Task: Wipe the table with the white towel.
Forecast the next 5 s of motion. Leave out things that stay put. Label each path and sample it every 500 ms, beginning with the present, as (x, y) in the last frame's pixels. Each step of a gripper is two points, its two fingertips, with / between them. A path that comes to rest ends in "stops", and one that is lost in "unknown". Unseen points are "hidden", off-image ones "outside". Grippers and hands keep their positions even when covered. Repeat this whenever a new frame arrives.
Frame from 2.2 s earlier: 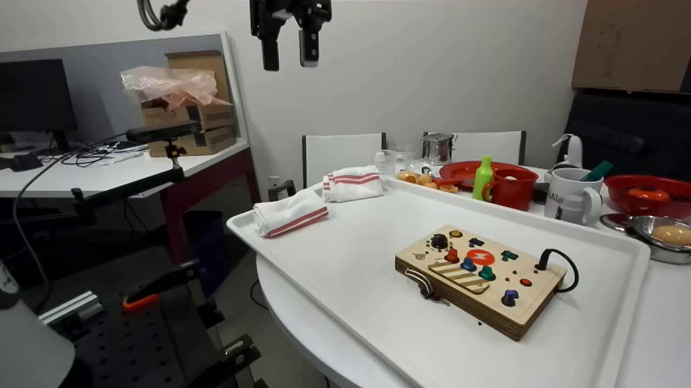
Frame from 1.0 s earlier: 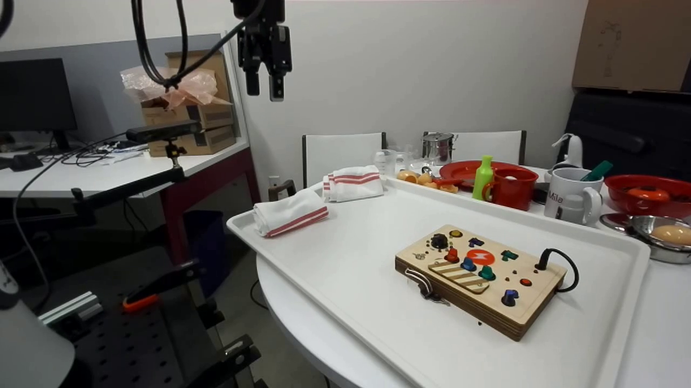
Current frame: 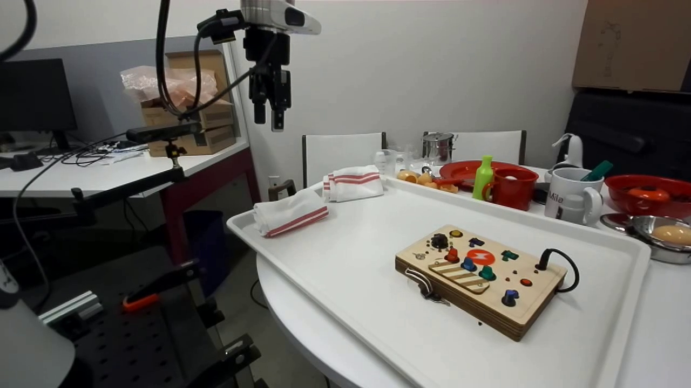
gripper: (279, 133)/(263, 125) (278, 143)/(262, 136) (274, 155)/(259, 148) (280, 180)/(264, 175) (284, 188)/(266, 182) (286, 189)/(266, 184) (288, 200)/(275, 195) (292, 202)/(283, 199) (294, 208)/(278, 201) (291, 212)/(286, 210) (290, 211)/(288, 211)

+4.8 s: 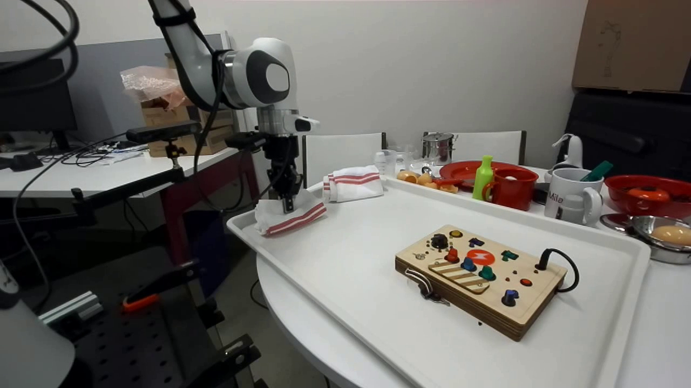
white towel with red stripes: (289, 213) (291, 213) (298, 212) (328, 220) (358, 229) (371, 235) (347, 225) (324, 217) (323, 217) (352, 225) (372, 234)
gripper: (290, 211)/(288, 210) (291, 211)/(289, 211) (298, 211)/(296, 210) (321, 215)/(319, 214) (359, 226)/(356, 225) (375, 232)/(372, 231) (347, 219)/(343, 218) (315, 210)/(312, 209) (319, 210)/(316, 210) (352, 220)/(348, 219) (375, 231)/(372, 230)

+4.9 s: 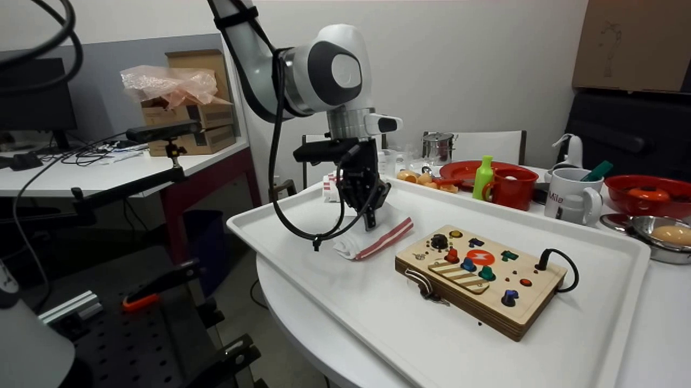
white towel with red stripes: (370, 234) (376, 236) (345, 224) (313, 212) (312, 213) (319, 223) (335, 235) (342, 241) (337, 240) (318, 232) (302, 221)
gripper: (370, 228)/(366, 228) (377, 231)/(374, 230) (345, 217)/(342, 217) (314, 209)/(310, 208) (309, 209)/(306, 209) (318, 219)/(315, 219) (335, 230)/(332, 230) (345, 238)/(342, 237) (340, 237)/(337, 236) (316, 228)/(313, 227) (296, 216)/(293, 215)

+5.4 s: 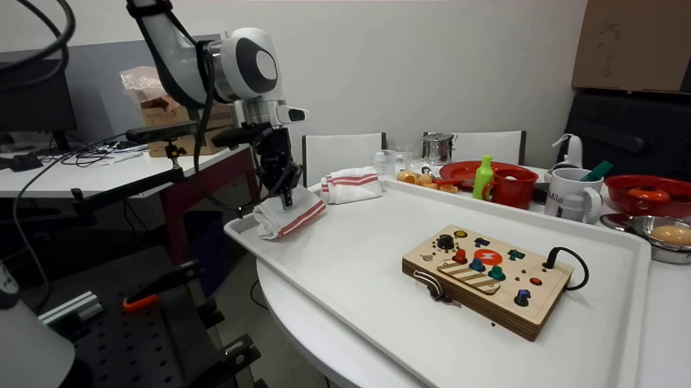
white towel with red stripes: (288, 212) (287, 214) (299, 216) (325, 220) (350, 219) (367, 216) (362, 210) (349, 204) (361, 209) (386, 216) (401, 217)
gripper: (289, 207)/(286, 207) (288, 213)/(285, 213) (295, 213)/(292, 213) (325, 217)/(322, 217) (353, 220)/(350, 219) (369, 214)/(366, 214) (365, 207)/(362, 207) (344, 202)/(342, 202) (355, 205)/(352, 205) (391, 216)/(388, 216) (401, 215)/(397, 215)

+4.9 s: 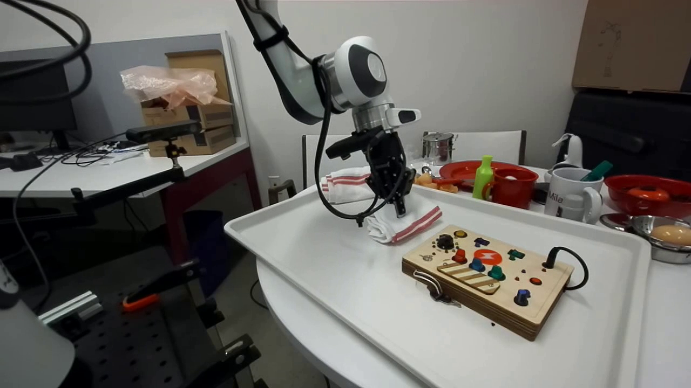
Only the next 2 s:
white towel with red stripes: (403, 219) (393, 209) (385, 202) stops
gripper: (401, 216)/(398, 216) (393, 204)/(390, 204) (382, 199)/(379, 200) (383, 198)/(375, 199) (386, 178)/(363, 180)

